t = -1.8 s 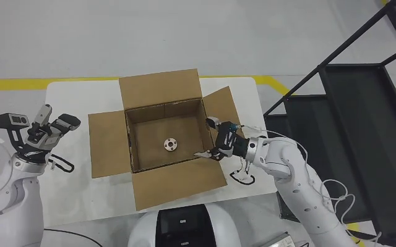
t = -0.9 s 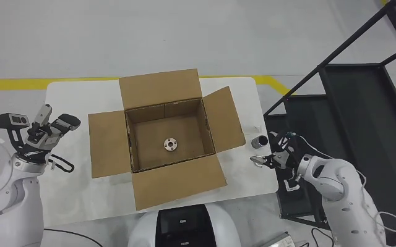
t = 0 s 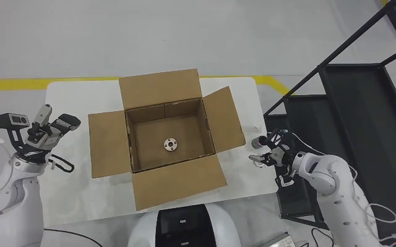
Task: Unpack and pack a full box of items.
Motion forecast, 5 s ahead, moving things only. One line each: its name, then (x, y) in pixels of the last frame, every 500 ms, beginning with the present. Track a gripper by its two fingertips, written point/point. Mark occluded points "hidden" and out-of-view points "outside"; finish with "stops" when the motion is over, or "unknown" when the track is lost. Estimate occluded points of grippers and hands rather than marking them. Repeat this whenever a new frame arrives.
silver metal ring: (259, 161) (259, 161) (259, 161) (258, 161) (258, 161) (254, 157) (250, 151) (246, 146) (246, 141) (246, 140) hidden
robot's right gripper: (248, 159)/(268, 135) (255, 165)/(275, 148) (257, 160)/(267, 154) (258, 161)/(266, 156) (257, 161)/(262, 157) (260, 158)/(261, 157) (261, 154)/(261, 153) (247, 143)/(248, 142) (245, 134)/(245, 134) (245, 134)/(245, 134) (216, 134)/(216, 133)

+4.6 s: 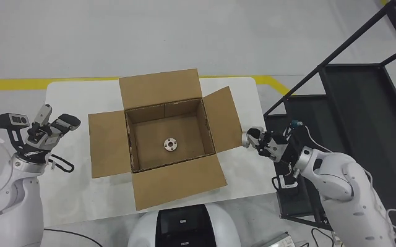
silver metal ring: (246, 140) hidden hidden hidden (182, 146) (182, 151) stops
dark hollow metal cylinder: (259, 142) hidden hidden hidden hidden (259, 142) (259, 142) (259, 142) (256, 141) (241, 134) (226, 128)
robot's right gripper: (245, 134)/(245, 134) (205, 134)/(206, 133) (188, 133)/(190, 127) (178, 151)/(197, 110) (243, 143)/(263, 111) (252, 153)/(275, 134) (249, 146)/(273, 134) (247, 144)/(271, 136) (252, 140)/(262, 137) (258, 122)/(270, 117) (234, 119)/(245, 109)

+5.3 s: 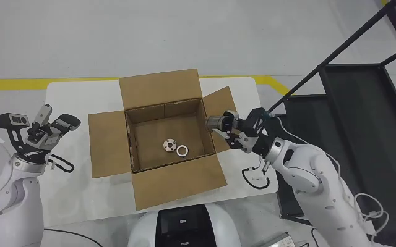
dark hollow metal cylinder: (217, 124) (208, 124) (198, 125) (186, 126) (176, 127) (176, 128) stops
robot's left gripper: (75, 114)/(46, 107) (75, 114)/(46, 107) (75, 114)/(46, 107) (75, 114)/(46, 107) (75, 114)/(46, 107) (75, 114)/(46, 107) (75, 114)/(46, 107) (75, 114)/(46, 107) (75, 114)/(46, 107) (63, 120)/(39, 111) (62, 123)/(48, 116)
robot's right gripper: (212, 130)/(222, 116) (195, 131)/(204, 117) (195, 131)/(204, 117) (181, 131)/(189, 117) (171, 132)/(179, 120) (173, 136)/(180, 125) (171, 134)/(179, 124) (162, 140)/(181, 116) (154, 147)/(170, 121) (186, 135)/(199, 114) (187, 135)/(200, 114)

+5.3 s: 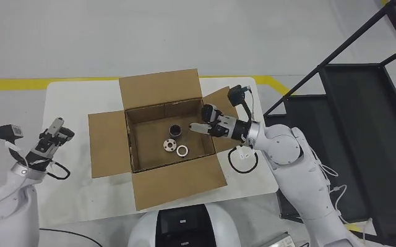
brown cardboard box: (170, 136) (170, 136) (170, 136) (170, 136) (170, 136) (170, 136) (170, 136) (168, 128) (167, 125) stops
robot's left gripper: (69, 126)/(60, 120) (91, 131)/(81, 120) (102, 132)/(73, 121) (134, 142)/(113, 134) (139, 145)/(132, 141) (134, 139)/(121, 135) (98, 123)/(62, 118) (96, 123)/(64, 118) (92, 123)/(58, 119) (108, 137)/(77, 139) (109, 110)/(86, 107)
robot's right gripper: (191, 128)/(203, 111) (245, 101)/(252, 104) (231, 112)/(231, 117) (198, 129)/(204, 132) (189, 134)/(199, 136) (202, 132)/(206, 134) (224, 155)/(230, 159) (216, 163)/(216, 169) (219, 140)/(209, 149) (199, 136)/(200, 141) (194, 138)/(197, 141)

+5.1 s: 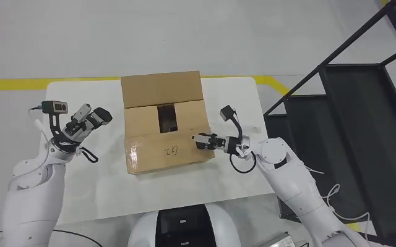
brown cardboard box: (166, 125) (166, 125) (166, 125) (167, 129) (169, 136) stops
robot's left gripper: (109, 110)/(87, 107) (110, 105)/(98, 100) (122, 95)/(118, 88) (126, 84)/(116, 77) (131, 103)/(119, 101) (133, 126)/(126, 126) (134, 134)/(131, 133) stops
robot's right gripper: (194, 138)/(197, 141) (192, 140)/(195, 143) (192, 137)/(195, 139) (194, 137)/(198, 140) (192, 138)/(198, 140) (189, 135)/(198, 136) (192, 132)/(200, 133) (213, 121)/(214, 123) (221, 124)/(217, 138) (226, 127)/(221, 143) (232, 125)/(226, 143)

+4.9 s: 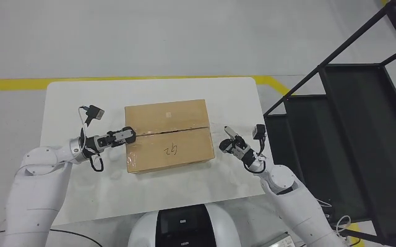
clear tape strip: (237, 128) (237, 128) (233, 124) (228, 119) (218, 117) (202, 121) (198, 125) (197, 127) (199, 130) (202, 132) (199, 135)
robot's left gripper: (134, 134)/(131, 133) (134, 134)/(131, 133) (134, 134)/(131, 133) (134, 134)/(131, 133) (134, 134)/(131, 133) (134, 134)/(131, 133) (134, 134)/(131, 133) (134, 134)/(130, 133) (121, 133)/(119, 128) (141, 136)/(140, 130) (122, 128)/(115, 125)
robot's right gripper: (226, 127)/(221, 143) (243, 119)/(232, 140) (247, 117)/(237, 130) (240, 114)/(239, 114) (216, 108)/(215, 109) (192, 118)/(192, 118) (178, 127)/(178, 127) stops

